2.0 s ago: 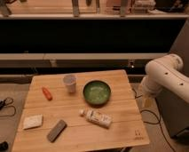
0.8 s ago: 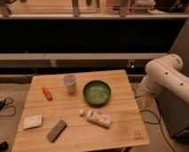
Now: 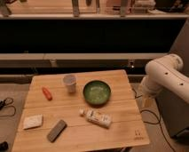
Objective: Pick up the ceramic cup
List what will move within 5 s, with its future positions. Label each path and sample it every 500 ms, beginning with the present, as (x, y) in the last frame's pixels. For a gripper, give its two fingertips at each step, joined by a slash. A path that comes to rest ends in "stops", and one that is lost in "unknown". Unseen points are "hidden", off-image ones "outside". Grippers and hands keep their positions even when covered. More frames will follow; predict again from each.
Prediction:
robot's right gripper: (145, 108)/(141, 90) (145, 108)/(141, 90) (145, 108)/(141, 90) (145, 108)/(141, 90) (145, 108)/(141, 90) (145, 108)/(141, 90) (144, 107)/(138, 86) (134, 99)/(128, 79) (124, 94)/(117, 75) (120, 88)/(111, 70) (113, 83)/(102, 66)

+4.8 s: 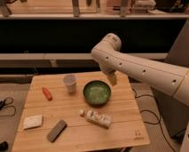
robot's right gripper: (114, 85)/(104, 67) (107, 81)/(96, 65) (102, 80)/(90, 64) (97, 80)/(84, 66) (92, 81)/(78, 68) (88, 81)/(74, 69) (86, 84)/(72, 72) (85, 86)/(71, 74) (83, 88)/(70, 77) (84, 91)/(70, 80) (81, 89)/(73, 82)

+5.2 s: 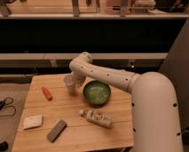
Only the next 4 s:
pale ceramic cup: (70, 84) (72, 84) (71, 83) (70, 81) (69, 79) (68, 78) (68, 78) (67, 77) (66, 77)
robot's right gripper: (80, 88)/(74, 83) (77, 85)/(76, 84) (77, 84)/(76, 83) (77, 83)/(76, 82) (76, 81)/(75, 81) (76, 80)/(75, 80) (75, 80)/(74, 79) (75, 80)/(74, 79) (74, 79)/(73, 78)

